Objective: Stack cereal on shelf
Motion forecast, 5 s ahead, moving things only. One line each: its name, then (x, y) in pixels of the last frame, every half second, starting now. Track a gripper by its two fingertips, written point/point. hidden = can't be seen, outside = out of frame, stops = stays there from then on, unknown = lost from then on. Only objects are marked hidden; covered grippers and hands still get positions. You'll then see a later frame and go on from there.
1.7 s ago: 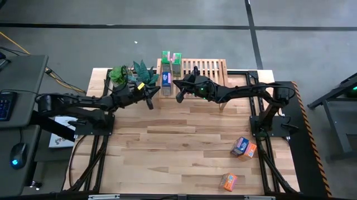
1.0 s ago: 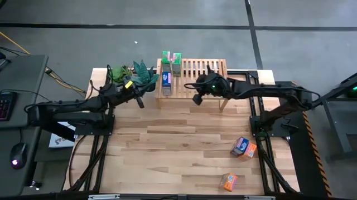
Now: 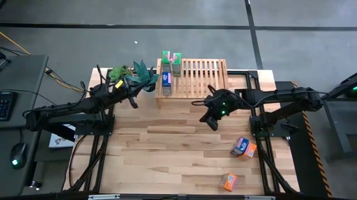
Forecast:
robot's right gripper: (200, 121)/(200, 121) (216, 131)/(221, 129) (233, 147)/(238, 144) (242, 147)/(242, 147) (242, 142)/(242, 142) (242, 145)/(242, 145) (242, 146)/(242, 146) (241, 145)/(241, 145) (241, 147)/(241, 147) (240, 147)/(240, 147) (235, 140)/(235, 140)

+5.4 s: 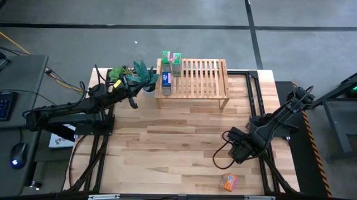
robot's right gripper: (237, 142)/(237, 142) (240, 144)/(240, 144) (239, 155)/(239, 155) (239, 155)/(239, 155) (239, 149)/(239, 149) (236, 142)/(236, 142) (226, 131)/(226, 131) (227, 133)/(228, 131) (240, 141)/(243, 130) (247, 141)/(244, 129) (248, 136)/(244, 125)

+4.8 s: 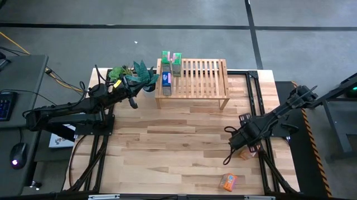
blue cereal box: hidden hidden hidden hidden hidden hidden hidden (196, 117) (193, 92) (188, 81) (185, 81)
robot's right gripper: (250, 139)/(247, 128) (247, 137)/(243, 126) (245, 141)/(241, 130) (245, 140)/(241, 129) (240, 139)/(238, 128) (242, 139)/(240, 128) (241, 137)/(240, 130) (207, 128)/(209, 120) (196, 85)/(201, 78) (189, 83)/(195, 77) (186, 82)/(192, 77)

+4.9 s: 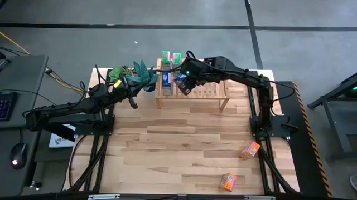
blue cereal box: (185, 81) (185, 79) (184, 79) (187, 83) (192, 89) (192, 90) stops
robot's right gripper: (186, 82)/(192, 77) (186, 79)/(191, 74) (184, 82)/(190, 77) (183, 82)/(189, 76) (182, 83)/(190, 74) (196, 91)/(202, 81) (199, 96)/(206, 84) (205, 113)/(213, 102) (195, 111)/(205, 104) (192, 111)/(202, 104) (189, 113)/(199, 105)

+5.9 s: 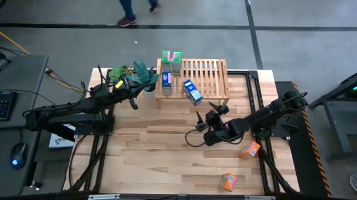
blue cereal box: (192, 92) (192, 92) (192, 92) (192, 92) (192, 92) (195, 88) (197, 84) (186, 84) stops
robot's right gripper: (196, 111)/(208, 103) (190, 112)/(201, 103) (191, 105)/(202, 97) (190, 101)/(201, 93) (190, 101)/(199, 95) (193, 101)/(198, 97) (199, 90)/(203, 86) (188, 89)/(192, 85) stops

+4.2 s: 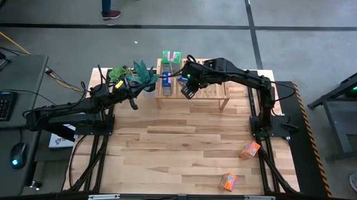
blue cereal box: (189, 84) (188, 84) (187, 84) (186, 84) (184, 85) (193, 91) stops
robot's right gripper: (190, 86)/(193, 82) (189, 86)/(193, 83) (189, 87)/(193, 83) (187, 86)/(192, 82) (185, 89)/(189, 83) (182, 87)/(187, 80) (196, 84)/(201, 76) (219, 98)/(225, 91) (218, 98)/(223, 91) (210, 101)/(219, 90) (206, 107)/(215, 94)

